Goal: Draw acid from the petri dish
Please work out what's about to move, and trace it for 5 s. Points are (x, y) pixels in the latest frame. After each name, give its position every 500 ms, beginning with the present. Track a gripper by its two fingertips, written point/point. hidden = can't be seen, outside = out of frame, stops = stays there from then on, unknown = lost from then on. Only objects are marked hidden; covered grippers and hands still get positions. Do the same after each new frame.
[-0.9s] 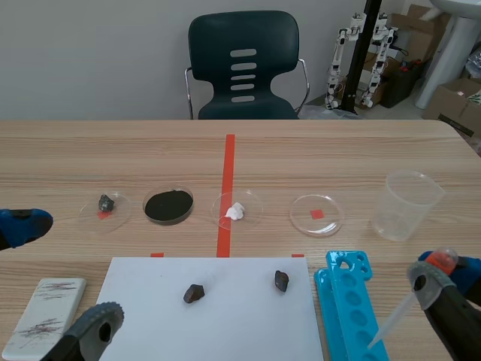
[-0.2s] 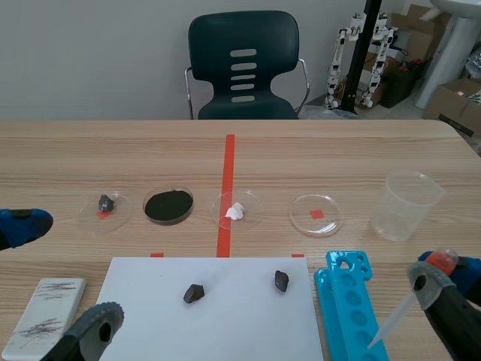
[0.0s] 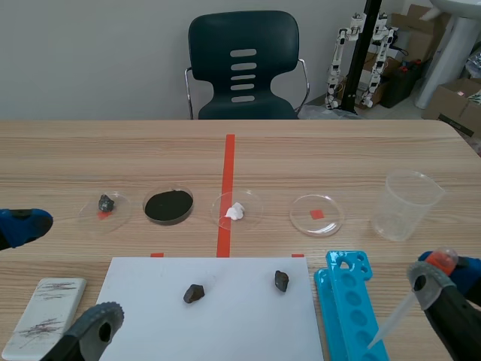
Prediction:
clear plastic dropper with red bulb: (416, 292) (398, 254) (401, 161) (352, 170) (312, 181) (313, 188) (314, 191) stops
robot's right gripper: (423, 276)/(431, 269) (403, 236)/(411, 230) (400, 142)/(408, 138) (354, 131)/(360, 129) (307, 167)/(313, 164) (307, 162)/(313, 160) (312, 172)/(317, 169) (313, 170)/(320, 167) stops

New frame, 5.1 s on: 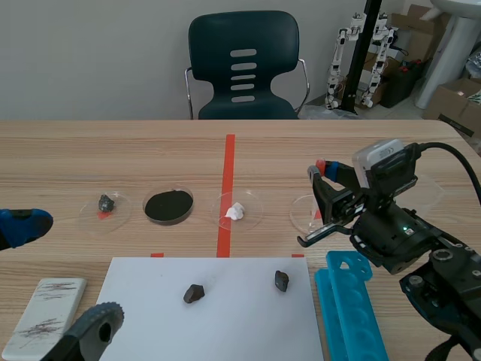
clear plastic dropper with red bulb: (316, 191) (316, 191) (322, 186) (332, 169) (345, 177) (358, 204) (372, 231) (374, 237) stops
robot's right gripper: (313, 171)/(320, 167) (313, 171)/(320, 168) (313, 171)/(321, 167) (335, 132)/(343, 127) (337, 166)/(349, 158) (363, 227)/(377, 216) (373, 219)/(387, 208) stops

